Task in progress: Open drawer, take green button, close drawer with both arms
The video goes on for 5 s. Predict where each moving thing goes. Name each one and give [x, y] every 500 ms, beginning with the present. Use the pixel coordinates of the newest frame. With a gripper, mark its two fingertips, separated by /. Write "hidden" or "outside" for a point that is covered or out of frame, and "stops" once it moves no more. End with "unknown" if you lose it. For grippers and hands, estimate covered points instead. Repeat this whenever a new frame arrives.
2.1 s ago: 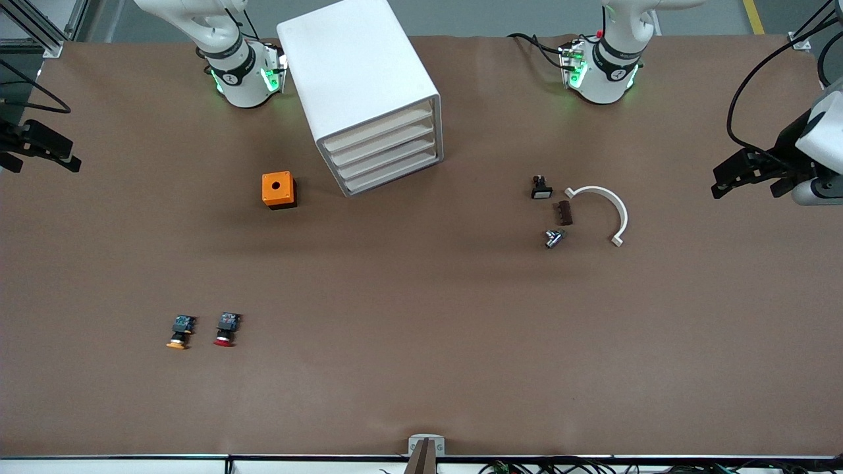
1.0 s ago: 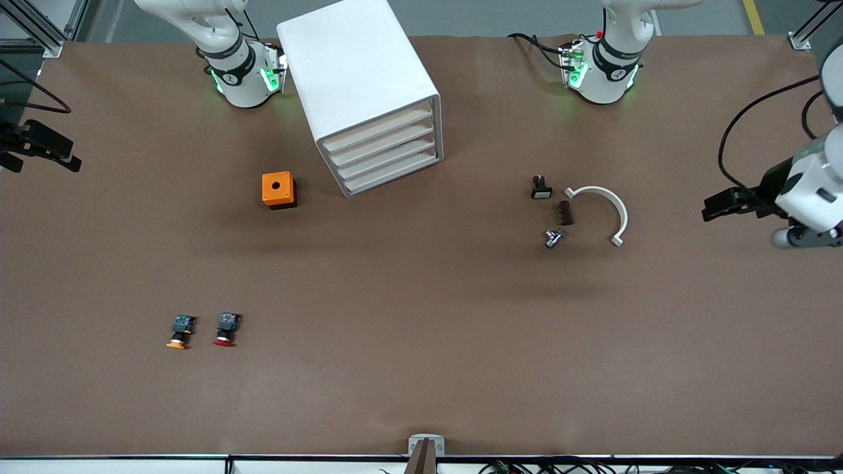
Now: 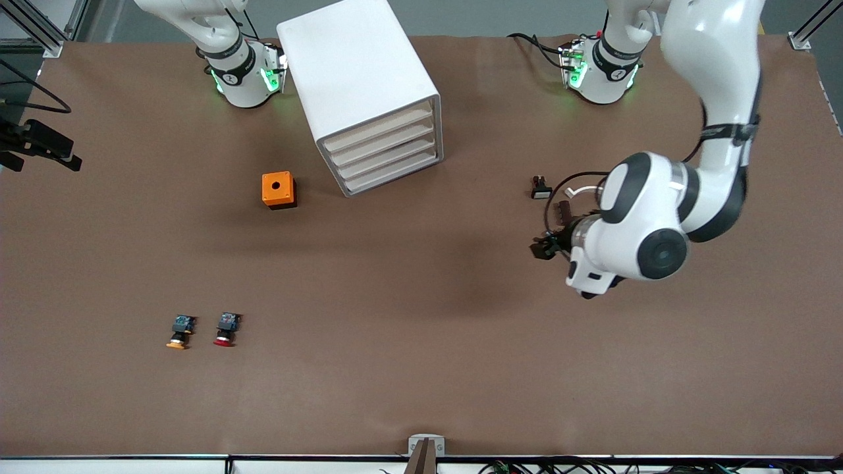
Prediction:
green push button: hidden hidden hidden hidden hidden hidden hidden hidden hidden [404, 155] [414, 176]
white cabinet drawer: [375, 150] [375, 150] [375, 150] [375, 150] [375, 150] [375, 150] [375, 150] [375, 150] [376, 151] [380, 158] [390, 174]
robot's left gripper: [540, 241]/[574, 221] [469, 228]/[488, 196] [440, 207]/[446, 176] [437, 189]/[436, 166] [425, 170]/[424, 154] [421, 158]/[420, 144] [418, 149]/[416, 137] [415, 141]/[414, 135] [416, 140]/[415, 138] [424, 156]/[423, 153] [435, 181]/[434, 179]
robot's right gripper: [24, 166]/[78, 166] [21, 166]/[76, 166] [38, 190]/[90, 190] [30, 209]/[82, 206] [35, 223]/[85, 221] [69, 214]/[113, 226] [138, 202]/[176, 228] [181, 194]/[217, 222] [210, 190]/[242, 220] [256, 186]/[285, 217] [334, 179]/[359, 211]

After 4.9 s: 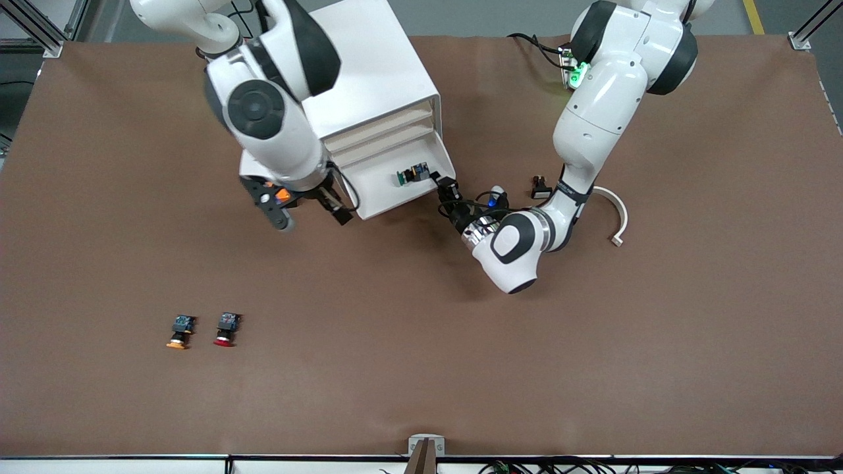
green push button: [412, 174] [418, 183] [420, 187] [420, 187] [420, 187] [421, 187] [423, 187] [424, 186] [386, 219] [285, 296] [267, 320]
robot's left gripper: [432, 175]/[432, 172] [440, 192]/[440, 187] [446, 219]/[454, 194] [455, 239]/[471, 208] [457, 259]/[478, 231] [459, 285]/[483, 260] [462, 298]/[488, 274] [455, 292]/[485, 271] [444, 281]/[475, 263] [421, 259]/[453, 244] [403, 239]/[435, 227]
robot's right gripper: [315, 183]/[341, 215] [376, 173]/[398, 204] [405, 173]/[425, 202] [413, 170]/[431, 200] [419, 174]/[436, 203] [420, 176]/[436, 203] [420, 178]/[433, 198] [420, 180]/[427, 190] [374, 209]/[386, 218] [281, 280]/[295, 282] [264, 307]/[277, 308]

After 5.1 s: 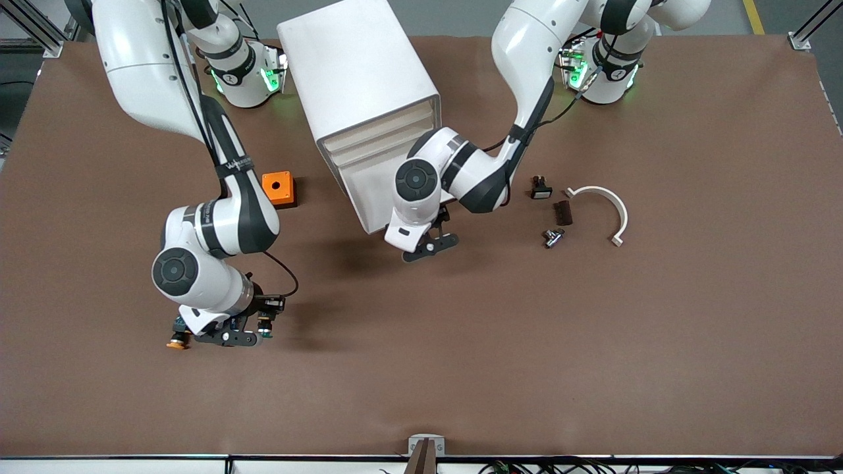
white cabinet drawer: [396, 184] [389, 173] [381, 159] [376, 151] stops
robot's left gripper: [400, 236]/[433, 224] [389, 218]/[420, 205] [377, 200]/[406, 183] [370, 190]/[397, 171] [367, 186]/[392, 165] [368, 193]/[393, 171] [413, 248]/[442, 222] [538, 257]/[576, 235] [662, 233]/[704, 220] [715, 221]/[760, 212] [717, 221]/[764, 212]
robot's right gripper: [262, 309]/[275, 310] [250, 320]/[262, 321] [256, 322]/[268, 324] [264, 321]/[276, 322] [252, 321]/[281, 325] [188, 306]/[226, 307] [106, 258]/[152, 261] [62, 235]/[111, 239] [52, 229]/[102, 233] [37, 226]/[88, 228] [23, 229]/[76, 231]

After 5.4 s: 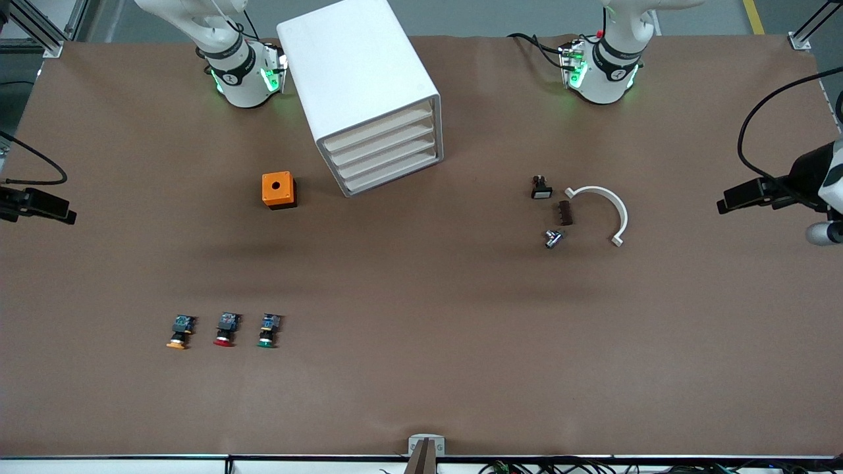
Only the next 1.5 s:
robot's left gripper: [720, 210]/[769, 205] [710, 183]/[761, 181] [707, 180]/[760, 179] [716, 163]/[771, 162]
robot's right gripper: [18, 218]/[72, 220] [12, 190]/[68, 191] [13, 181]/[68, 182] [10, 177]/[65, 179]

